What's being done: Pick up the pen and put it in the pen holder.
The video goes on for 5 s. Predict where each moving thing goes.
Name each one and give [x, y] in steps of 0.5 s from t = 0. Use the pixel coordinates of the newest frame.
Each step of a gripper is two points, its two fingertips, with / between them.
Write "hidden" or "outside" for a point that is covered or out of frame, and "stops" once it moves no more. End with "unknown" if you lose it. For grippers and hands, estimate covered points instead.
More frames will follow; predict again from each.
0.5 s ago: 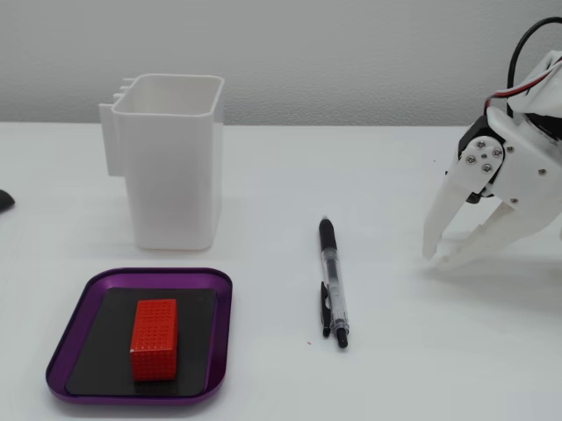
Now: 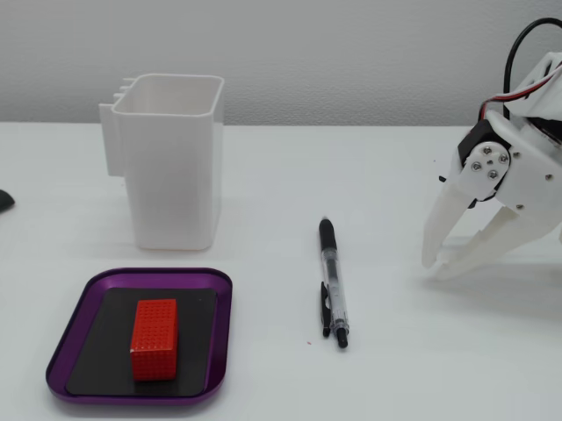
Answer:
black and clear pen: [333, 282] [333, 282] [333, 282] [333, 282] [333, 282] [348, 282] [341, 189] [266, 4] [168, 18] [104, 80] [141, 128]
white robot gripper: [427, 267]/[436, 278] [382, 251]/[424, 264] [337, 236]/[412, 251] [317, 251]/[395, 263] [303, 274]/[376, 282] [332, 283]/[374, 288] [329, 189]/[349, 195] [276, 3]/[288, 12] outside [96, 62]/[102, 85] [120, 49]/[134, 77]

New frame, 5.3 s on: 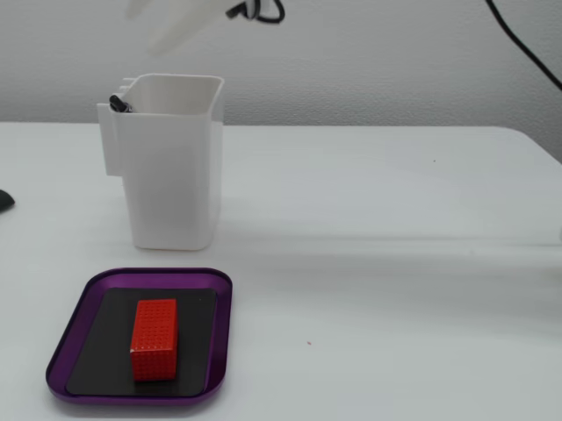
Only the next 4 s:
white robot gripper: [128, 17]/[153, 52] outside outside [375, 227]/[421, 266] [419, 254]/[429, 268] stops

